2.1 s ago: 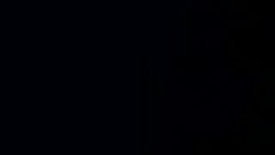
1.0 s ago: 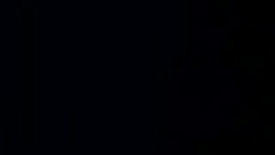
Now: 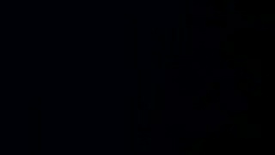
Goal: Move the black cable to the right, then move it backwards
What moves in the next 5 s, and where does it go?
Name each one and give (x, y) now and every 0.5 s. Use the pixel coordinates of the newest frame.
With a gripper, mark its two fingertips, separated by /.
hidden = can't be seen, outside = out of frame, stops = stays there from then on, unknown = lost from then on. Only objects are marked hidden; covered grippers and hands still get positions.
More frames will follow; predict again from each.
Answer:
gripper: (143, 18)/(139, 15) (158, 30)/(153, 26) (164, 39)/(158, 33) (166, 38)/(160, 33) (177, 47)/(174, 42) (189, 61)/(189, 53) (199, 79)/(201, 69) (206, 88)/(208, 76) (211, 91)/(214, 80) (213, 99)/(216, 87) (211, 107)/(213, 97)

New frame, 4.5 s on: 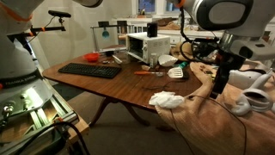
black cable: (198, 115) (198, 115) (198, 115) (199, 117) (199, 116) (194, 111) (190, 107) (188, 108) (187, 108) (184, 107) (181, 104)
gripper: (213, 98)/(215, 86) (211, 107)/(213, 97) (212, 105)/(213, 102) (215, 103)/(215, 102) (211, 97)/(211, 97) (196, 89)/(196, 88) (188, 78)/(188, 77) (182, 78)/(182, 77) (174, 85)/(174, 85) (171, 86)/(171, 86) (164, 87)/(163, 87)

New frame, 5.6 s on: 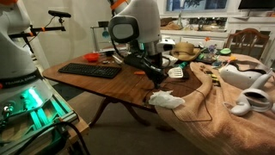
gripper: (158, 88)/(157, 88) (153, 92)/(152, 91) (154, 87)/(145, 83) (159, 80)/(145, 71) (163, 88)/(147, 77) (163, 89)/(147, 78) (158, 102)/(141, 90) (159, 106)/(141, 96) (157, 111)/(139, 101) (155, 121)/(137, 110) (157, 123)/(140, 113)

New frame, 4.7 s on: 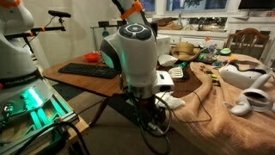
black cable: (175, 106) (175, 106) (175, 106) (175, 106) (172, 105) (166, 97) (156, 83) (149, 69) (147, 59) (147, 50) (146, 42)
crumpled white tissue: (166, 100) (166, 100) (166, 100) (166, 100) (166, 100) (164, 100) (150, 97) (139, 84) (137, 80) (138, 81) (139, 83)
spatula with orange handle: (162, 73) (162, 73) (162, 73) (162, 73) (162, 73) (162, 73) (162, 73) (163, 73) (160, 74) (155, 75) (151, 76)
black computer mouse: (180, 75) (180, 75) (180, 75) (180, 75) (180, 75) (180, 75) (180, 75) (177, 75) (173, 76) (169, 78) (165, 79)
gripper: (155, 122)/(138, 112) (157, 122)/(142, 113) (156, 121)/(145, 116) (153, 121)/(152, 120) (144, 126)/(144, 126) (129, 105)/(128, 105) (127, 68)/(126, 67) (130, 42)/(130, 41) (132, 33)/(131, 33) (127, 13)/(126, 13) outside

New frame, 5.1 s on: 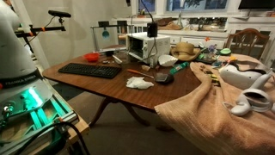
black cable: (146, 40) (148, 41) (151, 43) (158, 47) (169, 54) (177, 66) (182, 75) (186, 78) (188, 79) stops
gripper: outside outside outside (158, 4)/(158, 4) (172, 29)/(171, 28) (178, 47)/(178, 47) (181, 59)/(181, 58) (189, 66)/(189, 65) (191, 74)/(190, 74) (195, 81)/(192, 77) (209, 86)/(196, 73)

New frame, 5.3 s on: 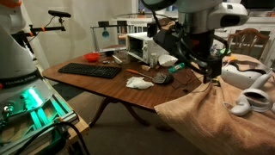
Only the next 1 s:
gripper: (206, 82)/(188, 69) (178, 71)/(158, 62) (155, 54)/(135, 48)

